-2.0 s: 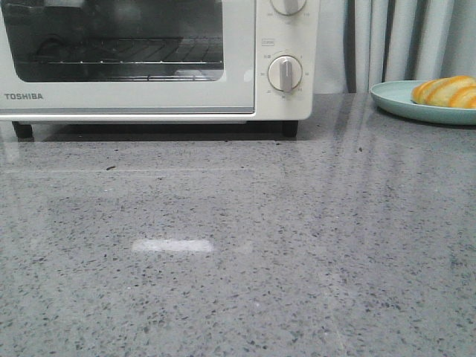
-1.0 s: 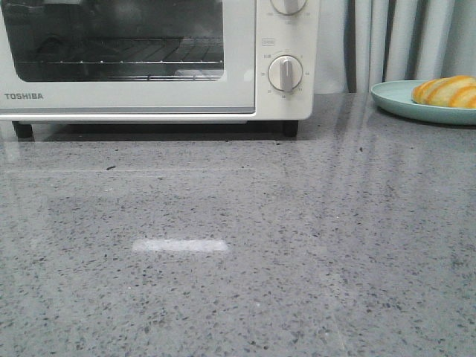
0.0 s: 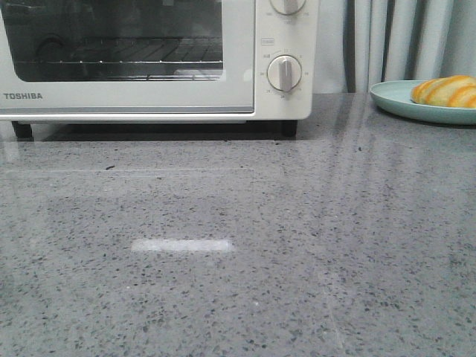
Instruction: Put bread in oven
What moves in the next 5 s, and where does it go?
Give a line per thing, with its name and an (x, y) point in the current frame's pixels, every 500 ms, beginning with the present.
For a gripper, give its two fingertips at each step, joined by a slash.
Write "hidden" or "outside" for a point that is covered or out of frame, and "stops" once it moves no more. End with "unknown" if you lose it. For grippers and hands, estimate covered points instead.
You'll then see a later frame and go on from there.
oven door with glass window: (128, 54) (128, 54) (128, 54) (126, 70) (125, 134) (125, 150) stops
golden croissant bread: (449, 92) (449, 92) (449, 92) (449, 92) (449, 92) (449, 92) (449, 92) (449, 92) (454, 90) (362, 66) (245, 36)
right gripper: outside outside outside outside outside outside outside (468, 54)/(475, 46) (461, 98)/(470, 84) (370, 80)/(381, 69) (258, 45)/(270, 37)

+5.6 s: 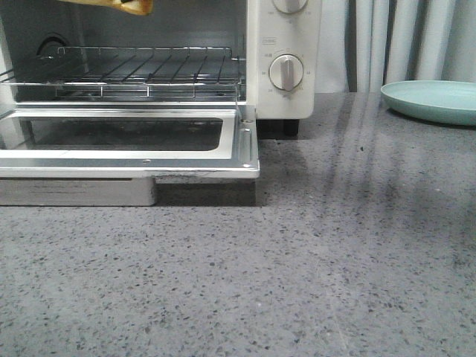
golden croissant bread: (104, 0) (102, 19) (112, 50) stops
right gripper: (123, 2)/(138, 0) (132, 28)/(155, 19) (127, 34)/(176, 26) outside outside outside outside outside outside outside outside

